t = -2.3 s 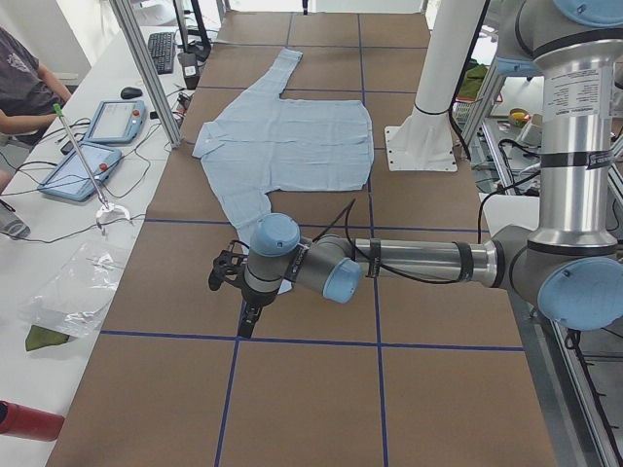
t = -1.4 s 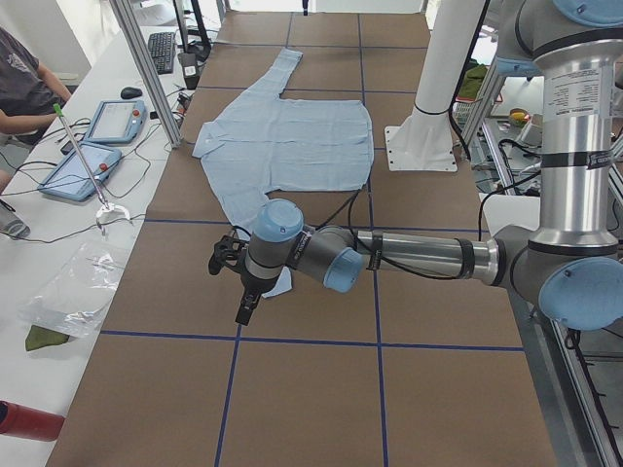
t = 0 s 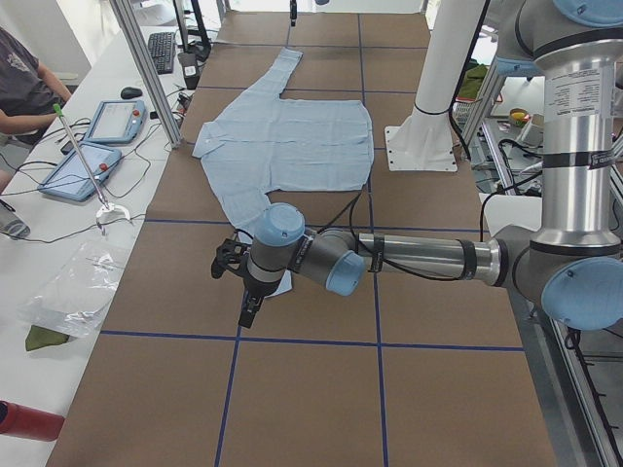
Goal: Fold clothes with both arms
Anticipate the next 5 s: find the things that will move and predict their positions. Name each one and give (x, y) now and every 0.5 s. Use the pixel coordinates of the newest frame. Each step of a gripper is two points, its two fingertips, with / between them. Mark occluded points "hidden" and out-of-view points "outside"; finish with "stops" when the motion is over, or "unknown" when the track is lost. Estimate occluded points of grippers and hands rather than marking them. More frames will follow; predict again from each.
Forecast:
robot's right gripper: (290, 29)/(289, 22) (281, 42)/(280, 34) (284, 47)/(283, 39) (286, 49)/(285, 41) (287, 51)/(286, 44) (287, 51)/(286, 46) (286, 49)/(286, 49) (279, 48)/(279, 48) (276, 49)/(276, 49) (275, 69)/(275, 69) (262, 93)/(262, 93)

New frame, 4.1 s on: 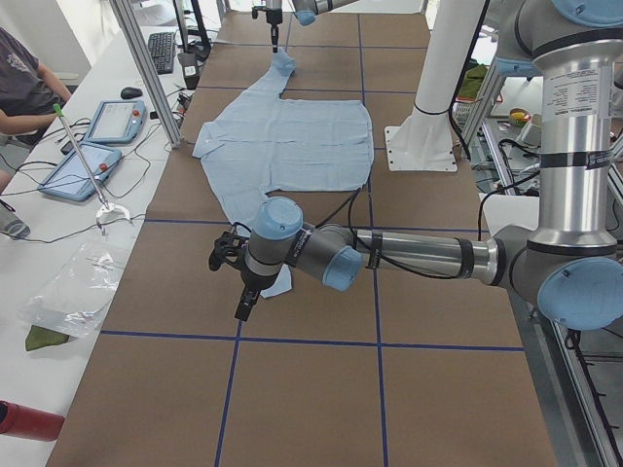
robot's left gripper: (243, 315)/(256, 285) (242, 315)/(256, 285) (243, 317)/(257, 287) (244, 316)/(258, 285) (245, 316)/(258, 285) (245, 314)/(259, 284) (248, 311)/(262, 280) (250, 313)/(265, 283) (244, 319)/(254, 289) (247, 307)/(256, 279) (259, 302)/(265, 277)
robot's right gripper: (276, 52)/(276, 52) (273, 76)/(273, 76) (259, 97)/(259, 97) (254, 116)/(254, 116) (250, 125)/(250, 125) (249, 127)/(249, 127) (246, 131)/(248, 129) (248, 129)/(259, 124) (276, 103)/(286, 99) (290, 89)/(299, 83) (294, 87)/(302, 81)

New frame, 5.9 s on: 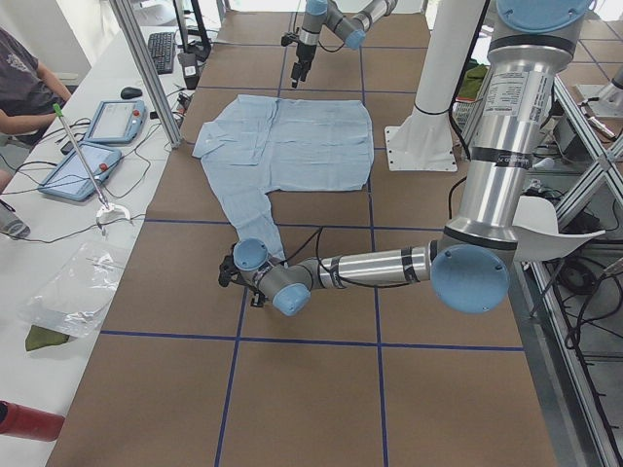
light blue shirt: (276, 157) (276, 157) (276, 157) (277, 155) (279, 153) (281, 149) (283, 145) stops
robot's left gripper: (263, 300)/(266, 283) (265, 298)/(269, 283) (268, 284)/(268, 284) (261, 237)/(261, 237) (256, 164)/(256, 164) (257, 112)/(257, 112) (264, 98)/(264, 98) (269, 96)/(269, 96) (269, 92)/(268, 91) (272, 94)/(267, 79) (282, 101)/(276, 83)
robot's right gripper: (295, 87)/(302, 81) (295, 87)/(302, 81) (295, 87)/(302, 81) (294, 86)/(302, 79) (295, 74)/(300, 67) (295, 64)/(300, 56) (296, 62)/(300, 54) (297, 62)/(301, 53) (297, 62)/(301, 53) (298, 63)/(302, 54) (308, 77)/(313, 70)

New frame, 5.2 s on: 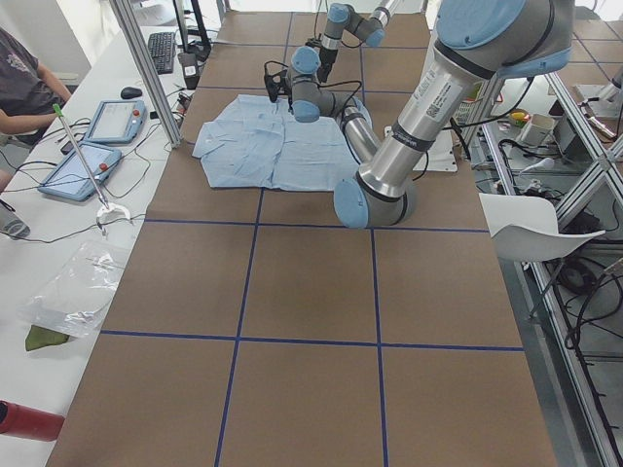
robot's left gripper: (289, 110)/(283, 90) (295, 116)/(290, 96) (296, 115)/(290, 95) (296, 115)/(290, 95) (295, 117)/(290, 96) (296, 118)/(291, 98) (313, 131)/(307, 112) (351, 165)/(344, 145) (361, 184)/(354, 167) (361, 188)/(356, 176) (364, 189)/(359, 179)
robot's right gripper: (317, 88)/(323, 82) (342, 97)/(351, 92) (352, 102)/(361, 96) (353, 103)/(361, 97) (354, 103)/(360, 99) (357, 102)/(357, 101) stops

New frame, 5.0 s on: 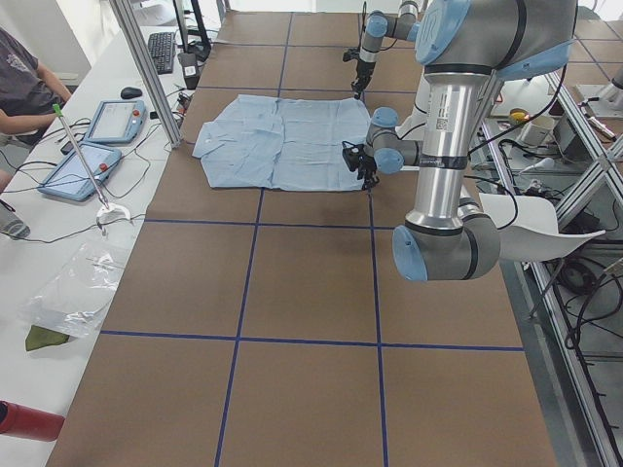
light blue shirt: (284, 144) (285, 143) (286, 143) (287, 142) (284, 142) (282, 141) (278, 141) (273, 142) (268, 142) stops
robot's left gripper: (363, 189)/(359, 179) (364, 189)/(361, 182) (364, 187)/(364, 187) (371, 180)/(371, 180) (381, 158)/(380, 158) (355, 143)/(355, 143) (320, 138)/(320, 138) (298, 139)/(298, 139) (267, 152)/(267, 152) (241, 166)/(241, 165) (225, 168)/(225, 168)
robot's right gripper: (357, 99)/(357, 99) (356, 98)/(356, 98) (355, 97)/(355, 97) (358, 91)/(359, 91) (365, 82)/(365, 82) (350, 70)/(350, 70) (329, 58)/(329, 58) (305, 62)/(305, 62) (285, 68)/(285, 68) (268, 71)/(268, 71) (259, 78)/(259, 78)

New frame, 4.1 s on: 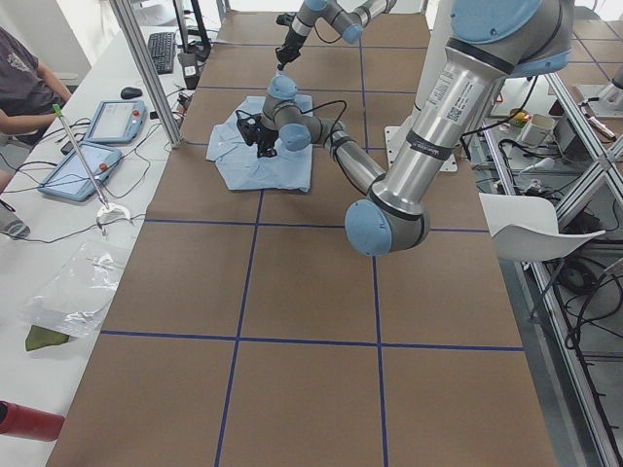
robot's left gripper: (260, 156)/(260, 156) (235, 167)/(235, 167) (224, 169)/(224, 169) (220, 175)/(220, 175) stops
robot's right gripper: (280, 69)/(280, 69) (264, 73)/(264, 73) (258, 79)/(258, 79) (255, 83)/(255, 83) (252, 87)/(254, 86) (258, 90)/(265, 87) (290, 93)/(298, 90) (297, 97)/(305, 93) (297, 100)/(306, 97) (294, 103)/(302, 100) (298, 98)/(298, 98)

